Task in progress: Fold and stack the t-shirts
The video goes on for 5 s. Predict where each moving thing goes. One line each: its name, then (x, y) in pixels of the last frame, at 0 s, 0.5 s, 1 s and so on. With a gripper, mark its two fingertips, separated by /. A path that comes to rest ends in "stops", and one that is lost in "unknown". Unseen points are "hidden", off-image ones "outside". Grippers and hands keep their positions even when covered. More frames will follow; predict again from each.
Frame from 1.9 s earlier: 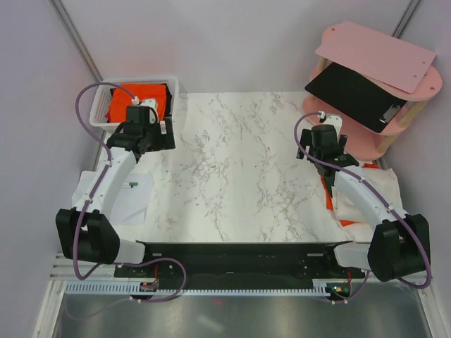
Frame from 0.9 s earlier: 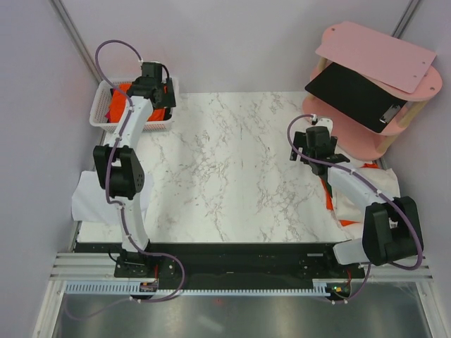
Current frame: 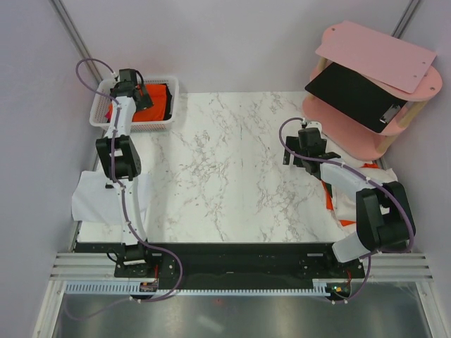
orange t-shirt: (138, 103) (138, 103) (138, 103) (164, 88) (190, 73) (226, 167) (224, 162) (207, 159) (206, 154) stops
robot's left gripper: (131, 115)/(148, 108) (134, 120)/(150, 113) (142, 115)/(142, 115) (142, 90)/(142, 90) (189, 56)/(189, 56) (219, 181)/(219, 181) (221, 154)/(221, 154) (203, 153)/(203, 153) (200, 145)/(200, 145) stops
robot's right gripper: (288, 158)/(310, 160) (287, 158)/(309, 160) (286, 159)/(308, 160) (285, 159)/(307, 160) (292, 143)/(315, 145) (307, 137)/(332, 141) (301, 146)/(326, 149) (256, 182)/(275, 178) (227, 183)/(247, 176) (218, 175)/(238, 170) (212, 170)/(232, 167)

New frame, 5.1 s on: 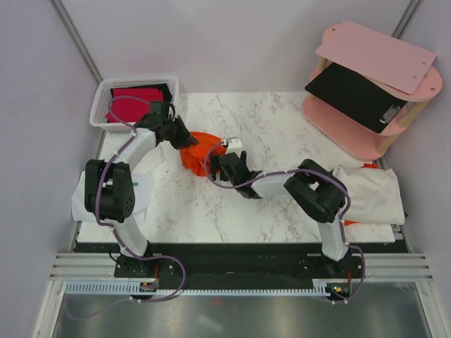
orange t-shirt: (203, 153) (199, 153) (200, 156) (200, 156) (200, 156) (199, 157) (199, 158) (204, 161) (252, 152) (327, 145) (321, 146)
robot's left gripper: (197, 143)/(197, 143) (182, 149)/(194, 139) (173, 147)/(188, 134) (184, 154)/(200, 147) (187, 160)/(203, 154) (186, 161)/(203, 156) (185, 162)/(202, 157) (183, 160)/(200, 154) (171, 144)/(191, 139) (164, 149)/(185, 144) (159, 151)/(180, 146)
robot's right gripper: (212, 169)/(232, 166) (222, 162)/(222, 162) (231, 134)/(233, 134) (234, 158)/(242, 158) (226, 157)/(232, 158) (228, 162)/(236, 163) (215, 159)/(221, 159) (228, 165)/(228, 165) (259, 104)/(259, 104) (379, 72)/(379, 72) (302, 62)/(302, 62)

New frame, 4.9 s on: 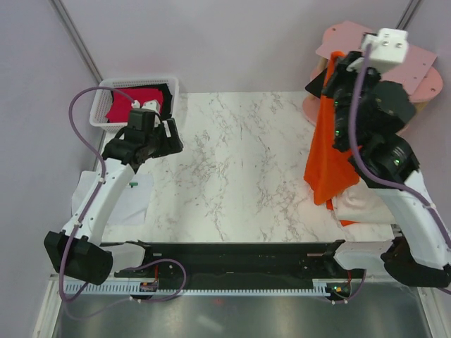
orange t-shirt: (335, 139) (257, 178) (216, 198) (216, 198) (216, 198) (211, 197) (204, 196) (202, 194) (214, 184) (221, 184) (222, 184)
robot's left gripper: (160, 150)/(182, 145) (144, 145)/(167, 139) (142, 162)/(166, 155) (188, 177)/(208, 176) (211, 191)/(230, 193) (216, 185)/(216, 185) (211, 167)/(211, 167) (201, 166)/(202, 167) (194, 166)/(203, 167) (203, 172)/(218, 173) (207, 177)/(221, 180)
robot's right gripper: (336, 56)/(336, 56) (194, 171)/(194, 171) (171, 205)/(190, 186) (234, 154)/(257, 149) (251, 154)/(274, 152) (255, 158)/(278, 157) (248, 178)/(248, 178) (245, 167)/(245, 167) (262, 161)/(262, 161) (275, 166)/(275, 166) (275, 164)/(275, 164)

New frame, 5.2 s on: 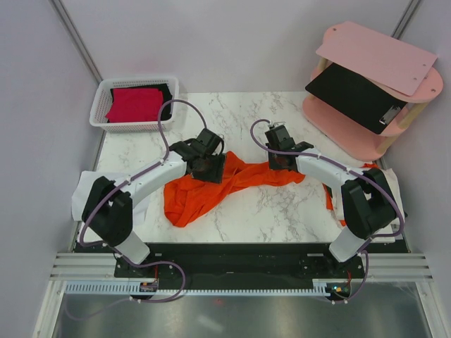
orange t-shirt: (222, 184) (222, 184) (224, 182) (224, 181) (221, 193) (219, 206) (219, 206) (219, 206) (218, 205) (215, 201) (214, 196)
robot's left gripper: (206, 180)/(221, 182) (215, 183)/(215, 183) (211, 154)/(211, 154) (191, 176)/(191, 176) (176, 235)/(176, 235) (165, 211)/(189, 211) (177, 183)/(199, 180) (173, 188)/(192, 180) (184, 186)/(184, 186) (184, 153)/(184, 153) (184, 153)/(184, 153)
robot's right gripper: (275, 165)/(275, 165) (276, 164)/(276, 164) (278, 162)/(278, 162) (281, 161)/(286, 161) (276, 167)/(290, 166) (275, 163)/(290, 162) (271, 160)/(287, 159) (269, 162)/(284, 162) (269, 166)/(284, 166) (273, 157)/(293, 160) (272, 149)/(286, 157)

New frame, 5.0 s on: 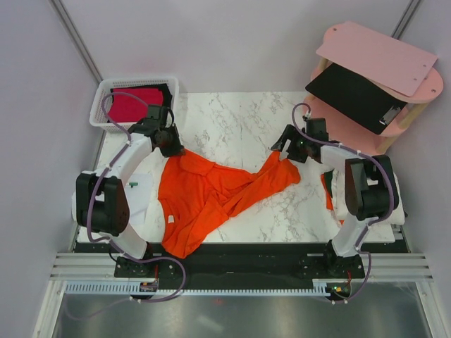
orange t-shirt: (214, 196) (214, 196) (211, 180) (212, 167) (218, 170) (218, 170) (215, 170) (216, 167) (223, 170) (225, 192) (227, 213)
robot's left gripper: (184, 153)/(184, 153) (183, 151)/(183, 151) (171, 126)/(171, 126) (168, 159)/(168, 159) (168, 168)/(168, 168) (169, 169)/(169, 169) (169, 169)/(169, 169) (167, 155)/(167, 155) (138, 120)/(138, 120) (78, 181)/(78, 181) (149, 113)/(149, 113)
robot's right gripper: (273, 148)/(287, 156) (273, 155)/(273, 155) (275, 133)/(275, 133) (283, 161)/(283, 161) (283, 171)/(299, 178) (280, 177)/(294, 184) (267, 177)/(275, 180) (271, 172)/(271, 172) (325, 118)/(325, 118) (408, 151)/(408, 151) (334, 145)/(334, 145)

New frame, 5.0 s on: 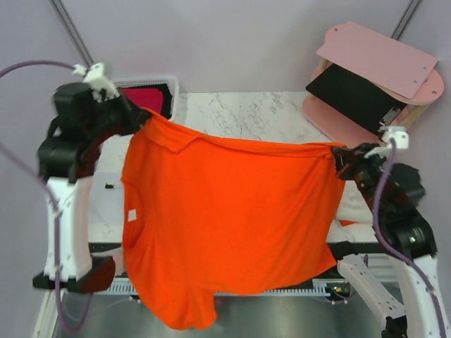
orange t-shirt: (227, 214) (232, 200) (231, 173) (231, 182) (231, 184) stops
robot's left gripper: (149, 113)/(149, 113) (178, 127)/(178, 127) (177, 107)/(177, 107) (179, 137)/(179, 137) (176, 138)/(176, 138) (180, 156)/(180, 156) (161, 187)/(183, 180) (163, 174)/(183, 167) (165, 175)/(182, 170) (172, 166)/(172, 166) (169, 143)/(169, 143)
robot's right gripper: (333, 145)/(333, 145) (295, 156)/(295, 156) (294, 129)/(294, 129) (294, 139)/(294, 139) (299, 152)/(299, 152) (299, 161)/(299, 161) (292, 159)/(310, 162) (296, 153)/(315, 157) stops

